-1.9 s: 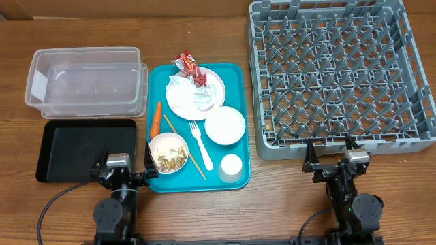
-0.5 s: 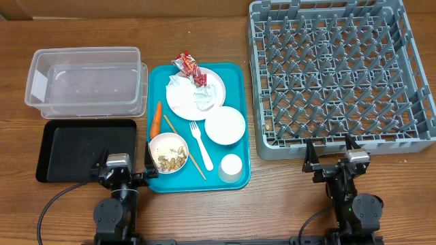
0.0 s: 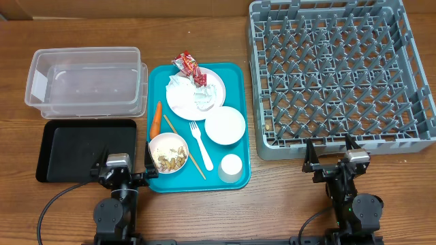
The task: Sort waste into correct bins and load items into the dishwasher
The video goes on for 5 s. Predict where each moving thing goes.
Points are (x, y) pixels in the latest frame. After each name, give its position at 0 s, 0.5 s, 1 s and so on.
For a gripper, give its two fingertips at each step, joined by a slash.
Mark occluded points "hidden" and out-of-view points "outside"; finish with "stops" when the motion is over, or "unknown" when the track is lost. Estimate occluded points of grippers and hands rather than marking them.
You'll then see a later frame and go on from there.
robot's left gripper: (109, 146)/(146, 143) (109, 146)/(146, 143) (109, 146)/(146, 143) (109, 146)/(146, 143) (110, 144)/(147, 142) (121, 142)/(158, 146) (107, 134)/(151, 143) (111, 92)/(155, 100) (140, 84)/(176, 86) (159, 90)/(189, 86) (164, 63)/(199, 64)

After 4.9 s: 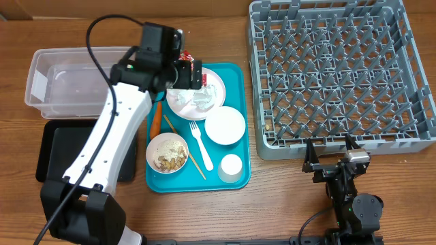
red snack wrapper: (189, 68) (189, 68) (189, 68) (191, 70) (194, 70) (197, 69) (191, 69) (181, 69) (171, 68) (134, 78) (90, 91)
robot's left gripper: (164, 70)/(199, 71) (165, 50)/(200, 50) (175, 59)/(205, 60) (169, 68)/(197, 68) (181, 59)/(194, 60) (183, 61)/(195, 61) (190, 62)/(190, 62) (188, 55)/(189, 55) (163, 54)/(163, 54) (108, 73)/(108, 73) (63, 85)/(63, 85)

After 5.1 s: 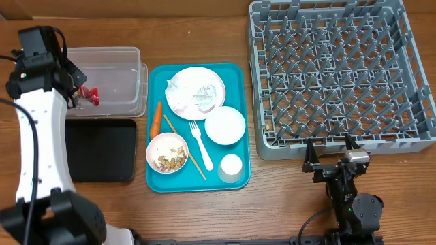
robot's left gripper: (64, 85)/(64, 85) (65, 84)/(65, 84) (59, 92)/(68, 82) (51, 87)/(68, 70) (98, 72)/(119, 54) (173, 90)/(195, 84) (202, 104)/(217, 102) (198, 106)/(214, 105) (197, 103)/(216, 103) (198, 79)/(223, 80) (199, 92)/(221, 93)

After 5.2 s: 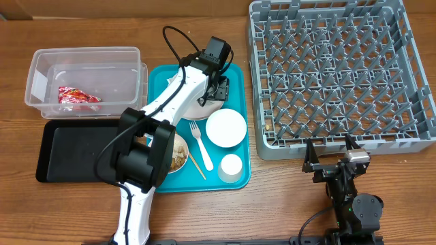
crumpled white napkin: hidden hidden hidden hidden (194, 37) hidden hidden (126, 95) hidden hidden hidden
robot's left gripper: (200, 92)/(220, 93) (204, 92)/(217, 92) (210, 92)/(211, 92) (211, 72)/(211, 72) (147, 45)/(147, 45) (110, 75)/(111, 75) (122, 90)/(123, 90) (104, 91)/(118, 84) (100, 77)/(126, 65) (138, 63)/(171, 54) (167, 81)/(200, 78)

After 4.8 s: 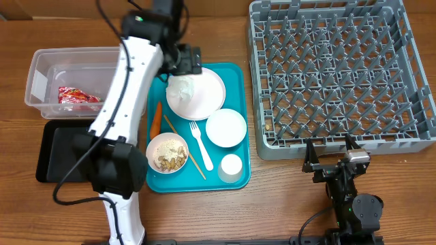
crumpled white napkin: (180, 90) hidden hidden hidden hidden hidden (173, 58) (117, 68) (106, 76) (101, 84) (102, 88)
robot's left gripper: (162, 75)/(196, 71) (170, 87)/(201, 84) (174, 91)/(201, 86) (178, 91)/(198, 87) (185, 91)/(190, 90) (190, 87)/(190, 87) (171, 53)/(172, 53) (105, 61)/(105, 61) (95, 71)/(95, 71) (93, 77)/(98, 74) (85, 83)/(109, 68)

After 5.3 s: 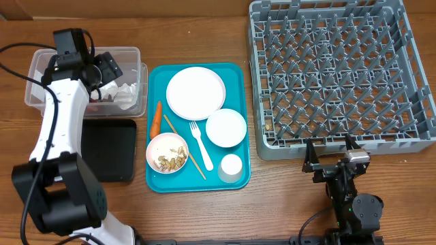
robot's left gripper: (90, 82)/(114, 67) (97, 85)/(131, 70) (144, 110)/(181, 103) (172, 130)/(207, 130) (183, 142)/(207, 141) (191, 142)/(191, 142) (188, 150)/(188, 150) (184, 158)/(189, 157) stops

